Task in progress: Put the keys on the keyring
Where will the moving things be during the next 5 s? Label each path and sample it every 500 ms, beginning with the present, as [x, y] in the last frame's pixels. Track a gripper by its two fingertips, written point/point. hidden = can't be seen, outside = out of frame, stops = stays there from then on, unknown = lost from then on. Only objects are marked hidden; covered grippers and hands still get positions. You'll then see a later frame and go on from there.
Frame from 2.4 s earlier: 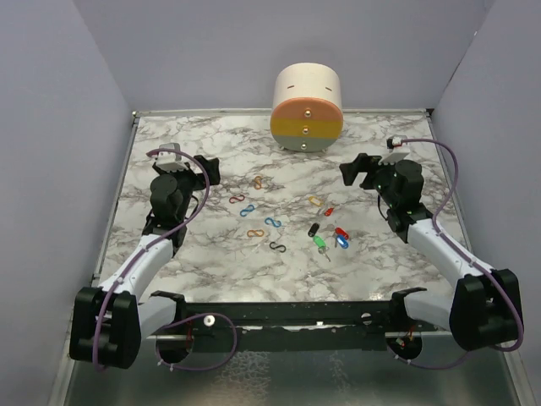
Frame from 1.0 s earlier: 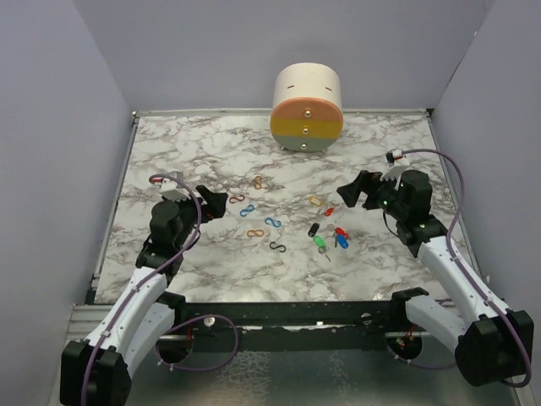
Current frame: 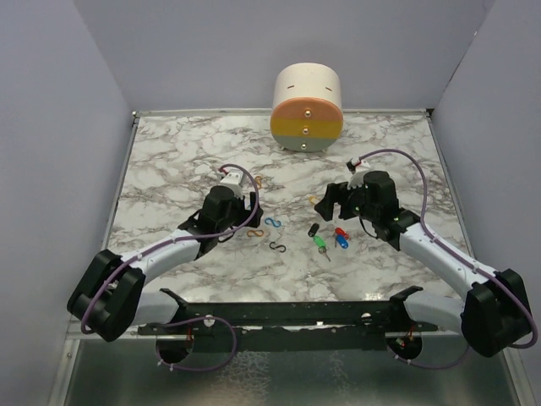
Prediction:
robot's left gripper: [238, 206]/[261, 210] [236, 210]/[259, 215] [236, 208]/[259, 213] [239, 208]/[261, 213] [242, 209]/[262, 213] [244, 210]/[259, 213] [245, 208]/[256, 211] [246, 208]/[255, 210] [246, 208]/[253, 210] [249, 208]/[249, 208] [249, 207]/[249, 207]

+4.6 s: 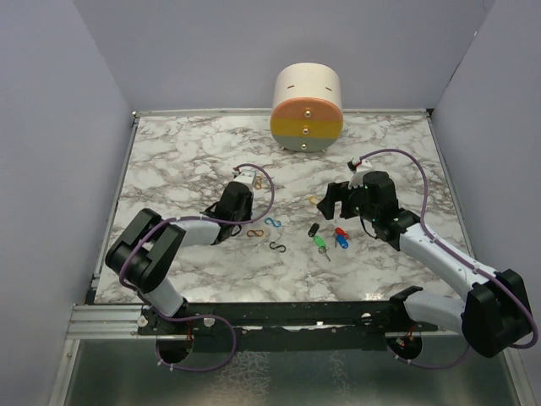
blue S-shaped carabiner: hidden hidden [256, 211] [258, 211] [258, 211] [258, 211] [258, 211] [260, 204] [270, 197] [282, 200] [287, 201]
key with yellow tag: [316, 203] [316, 203] [316, 203] [316, 203] [316, 203] [316, 204] [315, 206] hidden [301, 211] [294, 216] [295, 217]
robot's left gripper: [249, 209]/[249, 209] [250, 204]/[251, 204] [257, 206]/[257, 206] [258, 207]/[258, 207] [258, 207]/[259, 207] [258, 207]/[259, 207] [258, 207]/[259, 207] [261, 202]/[262, 202] [271, 199]/[272, 199] [284, 202]/[285, 202] [288, 202]/[288, 202]
robot's right gripper: [318, 205]/[341, 200] [319, 205]/[337, 202] [318, 201]/[327, 200] [318, 201]/[324, 200] [318, 200]/[323, 199] [319, 202]/[322, 201] [320, 197]/[321, 197] [310, 193]/[311, 192] [302, 206]/[302, 205] [295, 211]/[295, 210] [295, 210]/[296, 209]

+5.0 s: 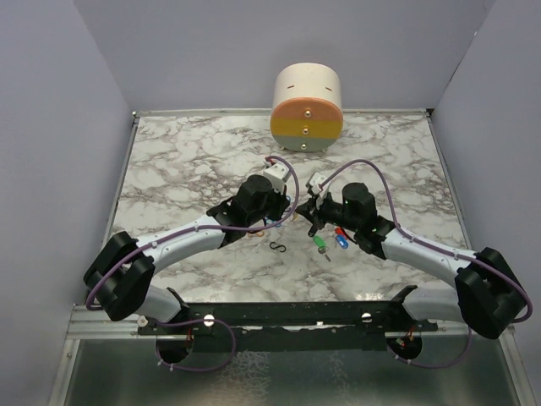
robot's right gripper: [295, 210]/[296, 209] [295, 210]/[296, 209] [294, 211]/[295, 210] [293, 211]/[294, 210] [292, 213]/[293, 212] [289, 217]/[294, 209] [296, 211]/[304, 201] [299, 209]/[310, 199] [290, 216]/[299, 204] [284, 219]/[292, 206] [282, 217]/[289, 205]

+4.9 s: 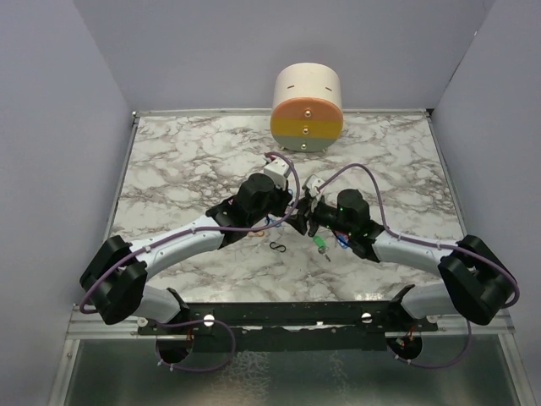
blue S-shaped carabiner: [289, 195] [290, 195] [292, 195] [293, 195] [293, 195] hidden hidden hidden hidden [300, 197] hidden
key with yellow tag: hidden hidden hidden hidden hidden hidden hidden hidden hidden [307, 199] [325, 192]
robot's left gripper: [290, 195]/[291, 196] [291, 196]/[292, 196] [293, 196]/[294, 197] [294, 197]/[294, 197] [294, 197]/[294, 197] [291, 195]/[295, 197] [282, 189]/[295, 193] [269, 188]/[284, 192] [265, 189]/[281, 193] stops
robot's right gripper: [282, 218]/[290, 206] [282, 216]/[288, 207] [283, 211]/[288, 204] [288, 209]/[289, 207] [290, 209]/[291, 207] [291, 209]/[292, 208] [293, 211]/[294, 210] [292, 200]/[293, 199] [289, 197]/[290, 196] [310, 192]/[312, 192] [334, 191]/[348, 193]

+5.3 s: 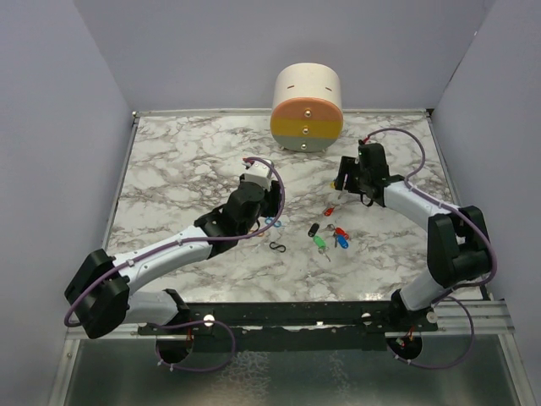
key with yellow tag: [336, 188] [340, 189] [341, 191] hidden hidden hidden hidden [350, 194] [350, 193] [351, 193] hidden
robot's right gripper: [336, 183]/[354, 186] [333, 183]/[350, 185] [329, 183]/[346, 185] [322, 183]/[337, 185] [324, 187]/[339, 190] [342, 182]/[361, 186] [334, 181]/[352, 184] [328, 189]/[344, 192] [325, 174]/[342, 176] [327, 174]/[344, 177] [330, 185]/[347, 188]

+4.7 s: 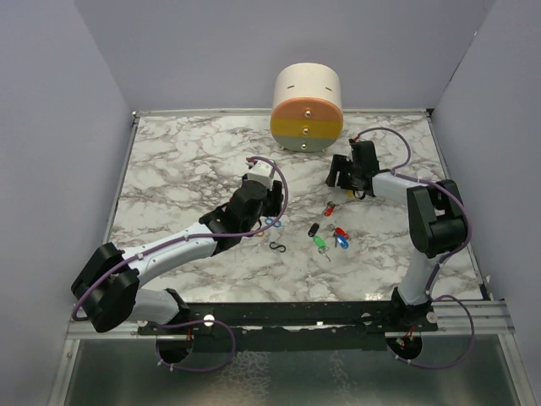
robot's left gripper: [266, 191]/[282, 195] [266, 191]/[282, 195] [266, 191]/[282, 195] [266, 191]/[282, 195] [256, 190]/[285, 196] [250, 196]/[278, 201] [249, 208]/[275, 213] [246, 217]/[268, 222] [249, 232]/[270, 238] [258, 239]/[278, 246] [262, 237]/[281, 243]
robot's right gripper: [327, 182]/[344, 184] [336, 188]/[355, 191] [344, 181]/[364, 185] [338, 184]/[354, 185] [312, 193]/[335, 187] [313, 194]/[336, 187] [319, 198]/[344, 195] [321, 200]/[345, 200] stops

